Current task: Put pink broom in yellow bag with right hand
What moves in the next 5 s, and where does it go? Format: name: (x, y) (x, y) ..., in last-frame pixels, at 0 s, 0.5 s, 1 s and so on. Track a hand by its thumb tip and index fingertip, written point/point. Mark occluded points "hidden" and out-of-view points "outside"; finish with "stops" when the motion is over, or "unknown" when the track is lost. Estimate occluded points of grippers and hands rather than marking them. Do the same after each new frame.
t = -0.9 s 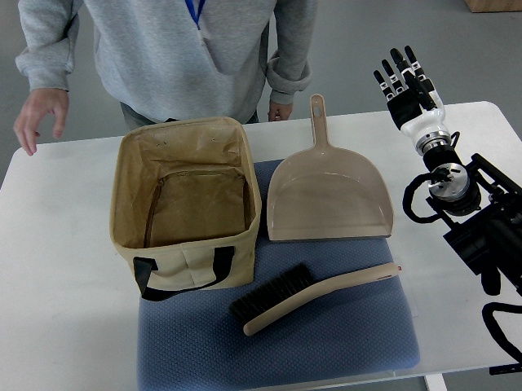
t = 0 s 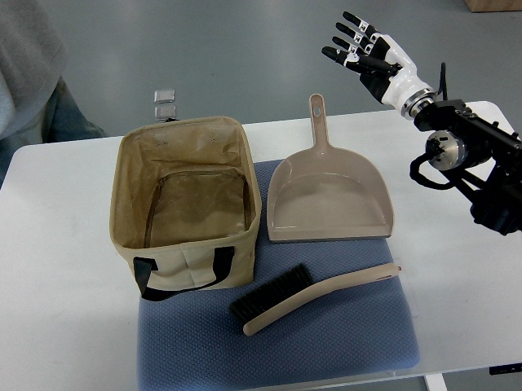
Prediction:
pink broom with black bristles: (310, 296) (310, 296) (310, 296) (310, 296) (310, 296) (310, 296) (311, 296) (313, 290) (337, 248) (373, 166) (351, 101)
black and white robot hand: (347, 64)/(344, 14) (345, 132)/(320, 75) (351, 193)/(313, 136) (361, 240)/(320, 187) (368, 271)/(328, 224) (373, 295)/(336, 256) (367, 289)/(347, 267) (366, 275)/(351, 259) (389, 222)/(373, 207) (437, 145)/(421, 131) (420, 82)/(405, 64)

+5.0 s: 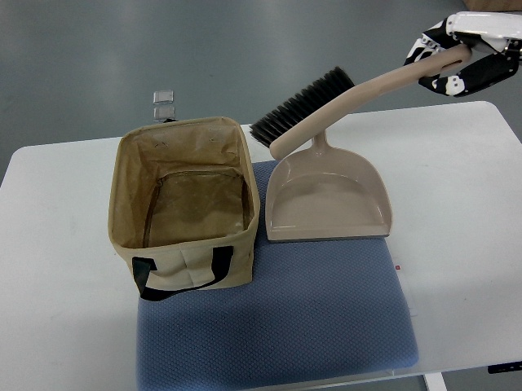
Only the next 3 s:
pink broom with black bristles: (351, 101) (272, 134) (213, 168) (199, 187) (204, 203) stops
black and white robot hand: (420, 81)/(405, 64) (329, 106)/(313, 91) (260, 134)/(245, 120) (247, 143)/(231, 127) (269, 115)/(242, 87) outside outside

